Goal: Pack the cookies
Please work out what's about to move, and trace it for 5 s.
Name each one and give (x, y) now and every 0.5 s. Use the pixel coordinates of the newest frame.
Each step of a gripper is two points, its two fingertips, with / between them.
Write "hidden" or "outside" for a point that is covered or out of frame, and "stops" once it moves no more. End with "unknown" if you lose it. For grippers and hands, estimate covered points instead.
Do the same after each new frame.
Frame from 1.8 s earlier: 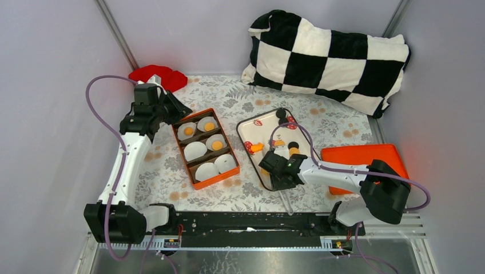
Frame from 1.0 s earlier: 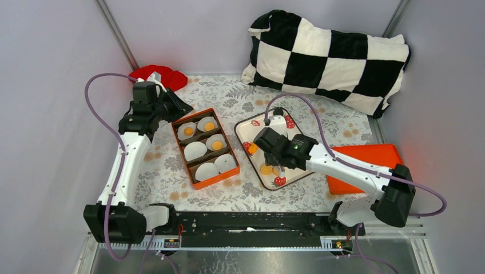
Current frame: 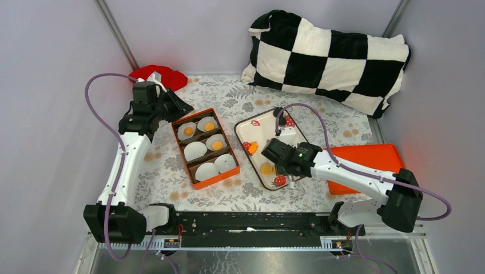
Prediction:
metal tongs: (285, 157) (280, 155) (250, 151) (221, 151) (212, 156) (210, 158) (212, 155) (249, 158) (283, 165) (293, 166) (290, 162)
robot's left gripper: (191, 109)/(193, 107) (191, 109)/(193, 108) (187, 107)/(188, 106) (178, 108)/(179, 106) (175, 108)/(176, 107) (176, 108)/(178, 107) (176, 108)/(178, 106) (179, 107)/(180, 106) (191, 109)/(193, 107) stops
robot's right gripper: (282, 168)/(292, 166) (279, 164)/(289, 163) (260, 149)/(269, 147) (223, 162)/(231, 157) (210, 162)/(218, 157) (210, 164)/(217, 159) (208, 159)/(217, 152) (244, 159)/(252, 154) (286, 170)/(296, 169) (292, 173)/(304, 173) (291, 171)/(301, 171)

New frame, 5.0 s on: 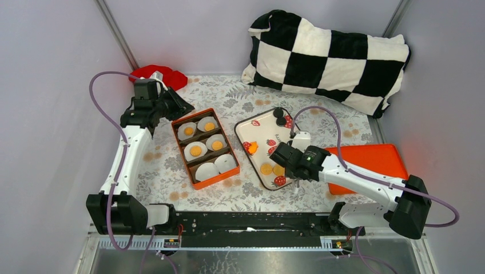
metal tongs: (290, 162) (271, 153) (245, 158) (237, 164) (232, 170) (228, 176) (224, 178) (223, 178) (223, 178) (226, 174) (252, 174)
robot's right gripper: (292, 171)/(299, 171) (278, 155)/(286, 155) (239, 168)/(246, 164) (237, 173)/(244, 169) (235, 182)/(242, 177) (232, 185)/(239, 180) (228, 188)/(234, 182) (228, 189)/(236, 182) (227, 189)/(236, 181) (230, 181)/(238, 175) (260, 168)/(272, 163)

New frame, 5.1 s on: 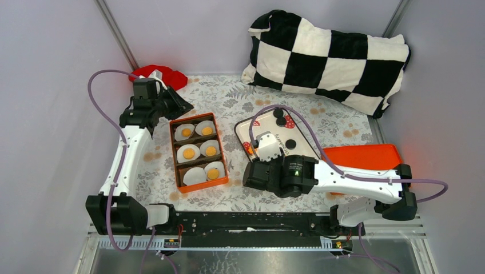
metal tongs: (261, 174) (265, 185) (273, 203) (258, 209) (257, 210) (261, 193) (268, 168) (270, 162) (272, 164) (271, 160) (274, 146)
robot's left gripper: (191, 108)/(193, 106) (193, 108)/(195, 107) (193, 109)/(195, 108) (194, 113)/(196, 111) (194, 116)/(197, 114) (195, 116)/(197, 115) (197, 115)/(199, 114) stops
robot's right gripper: (267, 174)/(278, 169) (270, 188)/(282, 183) (267, 188)/(280, 183) (266, 198)/(279, 191) (261, 208)/(266, 205) (267, 191)/(267, 191) (288, 177)/(288, 177) (276, 167)/(288, 163) (274, 177)/(288, 173) (277, 180)/(280, 180) (274, 162)/(278, 161)

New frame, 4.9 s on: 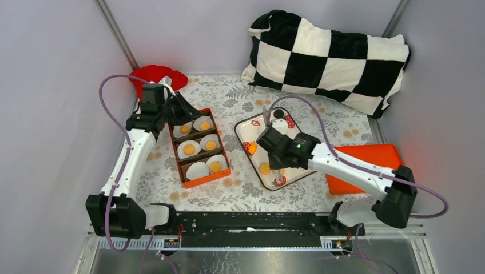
metal tongs: (273, 145) (282, 147) (287, 149) (288, 155) (288, 159) (287, 160) (285, 161) (284, 161) (285, 160) (285, 160) (279, 158)
robot's right gripper: (273, 164)/(277, 163) (283, 164)/(289, 163) (286, 164)/(292, 163) (294, 171)/(302, 171) (291, 173)/(300, 173) (287, 174)/(296, 173) (282, 170)/(290, 170) (282, 171)/(291, 171) (285, 174)/(293, 173) (287, 175)/(295, 174) (283, 174)/(290, 173)

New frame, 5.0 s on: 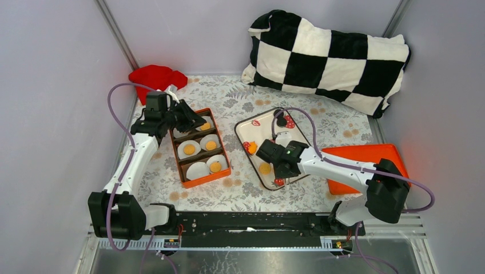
metal tongs: (279, 157) (258, 148) (215, 171) (209, 180) (210, 186) (210, 192) (211, 198) (216, 196) (227, 187) (291, 121) (310, 124)
round black cookie: hidden (242, 124) hidden (192, 171) stops
robot's left gripper: (205, 122)/(206, 121) (189, 115)/(190, 114) (174, 111)/(174, 110) (174, 111)/(175, 110) (176, 111)/(177, 109) (177, 111)/(178, 110) (178, 115)/(179, 113) (179, 117)/(180, 115) (178, 116)/(179, 115) (188, 111)/(188, 111) (191, 117)/(191, 117)
robot's right gripper: (282, 174)/(290, 173) (258, 157)/(266, 154) (221, 182)/(227, 176) (218, 191)/(224, 185) (219, 184)/(219, 184) (224, 186)/(226, 184) (223, 197)/(225, 194) (221, 202)/(224, 199) (237, 189)/(237, 189) (302, 129)/(302, 129) (323, 130)/(323, 130)

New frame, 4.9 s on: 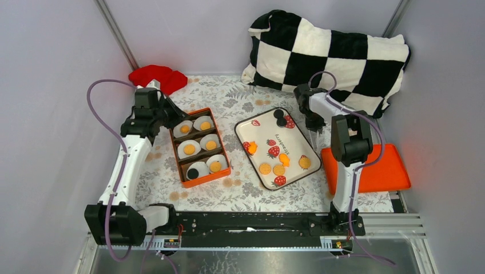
orange cookie box with paper cups: (200, 148) (200, 148) (200, 148) (209, 149) (226, 143) (234, 139) (235, 139) (239, 144) (237, 149) (232, 153) (227, 158)
strawberry-print tray: (277, 148) (277, 148) (277, 148) (277, 148) (285, 134) (291, 126) stops
metal tongs: (311, 123) (307, 125) (306, 125) (305, 125) (312, 118) (322, 111) stops
round yellow cookie: (189, 149) (189, 149) hidden hidden hidden (227, 143) (227, 143) (231, 149) (230, 155) (226, 160) (223, 166)
round yellow cookie: (215, 167) (215, 167) (215, 167) (230, 165) (249, 154) (259, 148) (260, 148) (264, 151) (263, 153) (259, 155) (256, 156)
round black cookie: (192, 173) (192, 173) (192, 173) (208, 175) (231, 168) (243, 163) (244, 162) (249, 168) (250, 172) (249, 175) (248, 177)
robot's left gripper: (189, 115)/(189, 115) (203, 135)/(203, 135) (214, 160)/(214, 160) (234, 169)/(234, 169) (263, 150)/(263, 150) (266, 136)/(266, 136) (200, 111)/(200, 111) (191, 134)/(191, 134) (202, 130)/(202, 130) (202, 148)/(202, 148) (207, 149)/(207, 149)
robot's right gripper: (321, 132)/(321, 132) (312, 129)/(326, 128) (305, 99)/(316, 101) (292, 146)/(292, 146) (293, 172)/(293, 172) (293, 175)/(293, 175) (289, 162)/(289, 162) (295, 159)/(295, 159) (295, 159)/(295, 159) (295, 158)/(295, 158) (309, 161)/(322, 162)

